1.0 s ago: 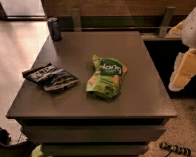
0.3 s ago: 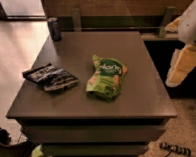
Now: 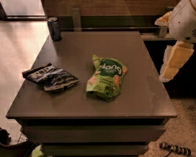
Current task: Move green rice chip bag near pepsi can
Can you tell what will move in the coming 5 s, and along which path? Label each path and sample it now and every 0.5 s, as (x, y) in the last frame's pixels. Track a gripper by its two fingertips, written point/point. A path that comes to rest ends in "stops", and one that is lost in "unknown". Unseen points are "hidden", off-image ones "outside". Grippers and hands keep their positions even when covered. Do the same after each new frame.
green rice chip bag: (107, 77) (107, 77) (107, 77) (107, 77) (107, 77) (106, 77) (105, 76) (103, 75) (103, 75) (102, 73) (104, 57)
robot gripper: (155, 23)/(164, 80) (133, 30)/(146, 81) (110, 36)/(128, 81) (107, 40)/(125, 84) (98, 53)/(117, 94) (93, 64)/(112, 100) (93, 69)/(108, 98) (94, 73)/(106, 96) (93, 74)/(105, 95) (93, 72)/(105, 93) (95, 56)/(107, 77)

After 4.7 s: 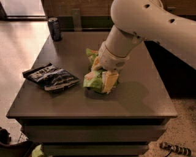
green rice chip bag: (102, 71) (105, 50) (108, 29) (106, 19) (105, 16) (101, 17) (95, 19) (87, 20) (79, 22) (77, 23) (76, 21)
robot gripper: (93, 70)/(105, 91) (96, 49)/(109, 70) (99, 27)/(112, 48) (97, 18)/(110, 38) (96, 15)/(109, 34) (94, 16)/(104, 34) (88, 18)/(96, 35) (81, 20)/(86, 36) (73, 21)/(77, 37) (71, 22)/(75, 38) (70, 20)/(75, 37)

